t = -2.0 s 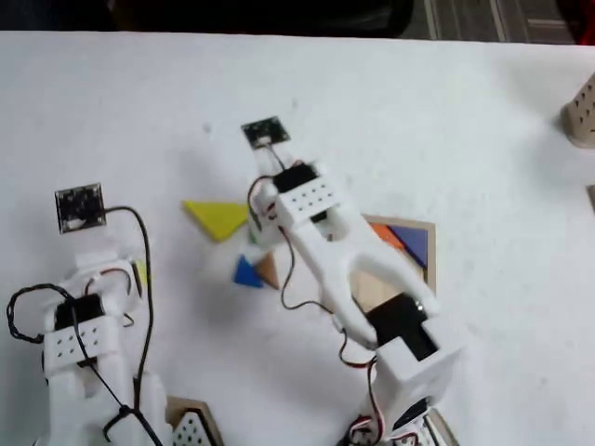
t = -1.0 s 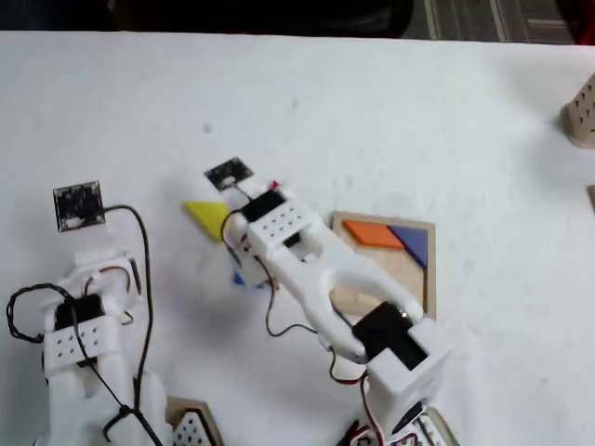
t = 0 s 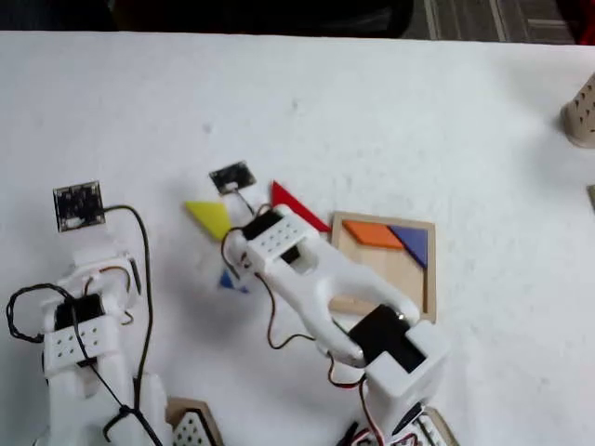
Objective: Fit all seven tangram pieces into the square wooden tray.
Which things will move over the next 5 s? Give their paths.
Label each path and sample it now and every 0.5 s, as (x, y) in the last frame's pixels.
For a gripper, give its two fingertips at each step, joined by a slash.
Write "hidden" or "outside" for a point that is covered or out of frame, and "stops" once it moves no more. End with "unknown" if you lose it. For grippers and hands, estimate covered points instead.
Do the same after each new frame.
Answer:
right gripper: (275, 265)/(212, 279) (277, 265)/(212, 273) (276, 265)/(216, 279) (281, 264)/(249, 274) (304, 260)/(285, 270) (341, 254)/(323, 266) (377, 247)/(361, 263) (396, 252)/(380, 268) (411, 260)/(394, 275) (401, 265)/(381, 271) (404, 261)/(383, 262)

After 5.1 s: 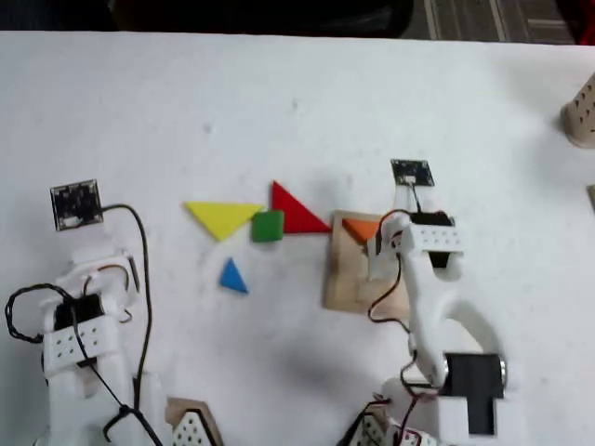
left gripper: (113, 294)/(125, 289) (113, 294)/(125, 289) (113, 294)/(125, 289) (113, 294)/(125, 289) (149, 303)/(191, 301) (182, 284)/(227, 280) (206, 274)/(252, 270) (216, 277)/(258, 278) (222, 277)/(254, 283) (224, 277)/(248, 283) (227, 274)/(247, 281)
right gripper: (405, 260)/(384, 261) (411, 261)/(391, 264) (406, 256)/(386, 258) (398, 251)/(379, 255) (402, 282)/(384, 285) (403, 280)/(385, 284) (403, 280)/(386, 283) (403, 280)/(386, 283) (406, 281)/(389, 283) (408, 282)/(391, 283) (427, 284)/(410, 283)

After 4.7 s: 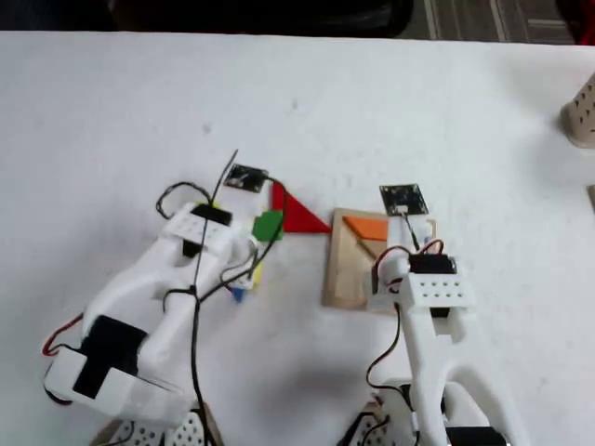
small blue triangle: (237, 285) (239, 281) (302, 277) hidden hidden (391, 282) (391, 282) hidden hidden hidden hidden
left gripper: (225, 277)/(246, 283) (228, 272)/(248, 280) (292, 268)/(311, 282) (365, 275)/(384, 291) (377, 269)/(416, 300) (298, 228)/(364, 248) (208, 223)/(293, 218) (182, 237)/(258, 216) stops
right gripper: (408, 282)/(391, 283) (440, 285)/(423, 283) (530, 321)/(514, 313) (553, 346)/(540, 334) (553, 346)/(540, 334) (537, 329)/(523, 319) (471, 290)/(455, 288) (403, 272)/(386, 276) (405, 281)/(389, 283) (416, 269)/(400, 270) (404, 258)/(387, 260)

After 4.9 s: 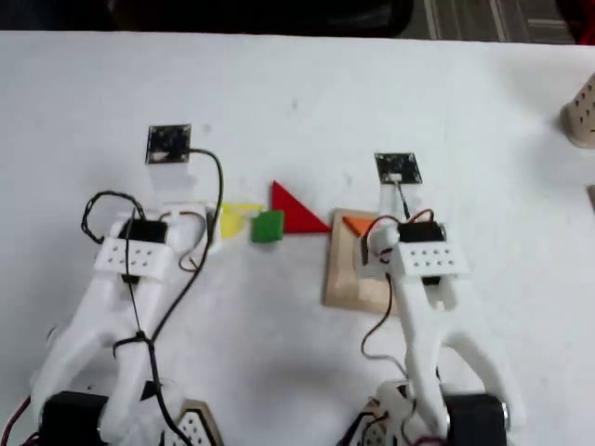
small blue triangle: hidden (406, 282) (409, 282) (410, 279) (410, 282) (411, 285) (413, 286) (414, 287) hidden hidden (420, 287)
right gripper: (401, 257)/(384, 260) (417, 261)/(400, 261) (431, 267)/(414, 264) (434, 249)/(417, 245) (426, 257)/(409, 253) (427, 268)/(410, 265) (422, 278)/(405, 276) (419, 288)/(403, 287) (421, 290)/(404, 290) (409, 274)/(392, 274) (397, 258)/(380, 258)

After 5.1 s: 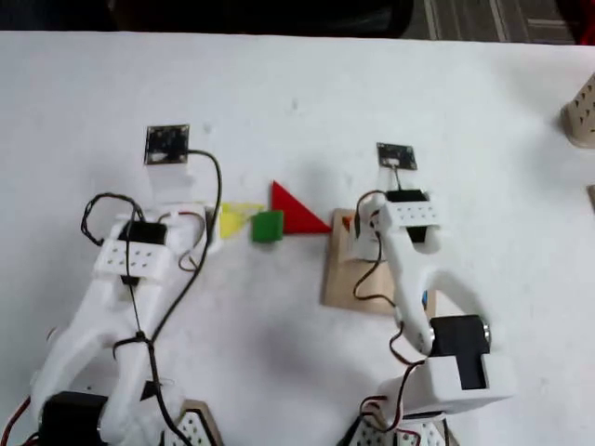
left gripper: (181, 236)/(257, 212) (181, 236)/(257, 212) (181, 238)/(257, 214) (184, 250)/(257, 227) (184, 252)/(258, 226) (184, 252)/(258, 225) (184, 252)/(258, 225) (178, 251)/(252, 221) (148, 246)/(218, 209) (130, 242)/(193, 199) (125, 238)/(186, 193)
right gripper: (394, 255)/(377, 255) (404, 247)/(388, 246) (478, 265)/(462, 259) (426, 264)/(409, 263) (417, 264)/(401, 263) (421, 272)/(404, 270) (429, 273)/(413, 270) (428, 264)/(412, 261) (376, 223)/(339, 225) (310, 221)/(258, 227) (286, 223)/(237, 232)

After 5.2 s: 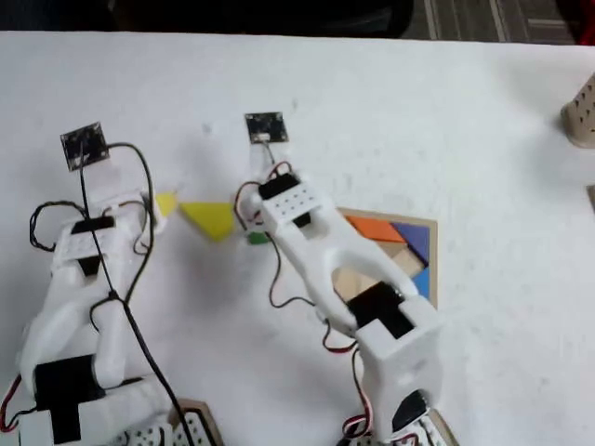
green square: (261, 230) hidden hidden (266, 255) (299, 260) (354, 268) (409, 277) (405, 266) stops
left gripper: (125, 237)/(186, 192) (125, 237)/(186, 192) (125, 237)/(186, 192) (125, 237)/(186, 192) (125, 237)/(186, 192) (125, 237)/(186, 192) (125, 237)/(186, 192) (125, 237)/(186, 192) (181, 248)/(238, 226) (279, 274)/(324, 290) (355, 311)/(377, 336)
right gripper: (284, 221)/(236, 231) (280, 229)/(230, 243) (276, 237)/(224, 255) (280, 245)/(214, 266) (314, 252)/(253, 273) (367, 257)/(325, 278) (420, 263)/(397, 282) (439, 257)/(414, 272) (518, 315)/(496, 317) outside outside

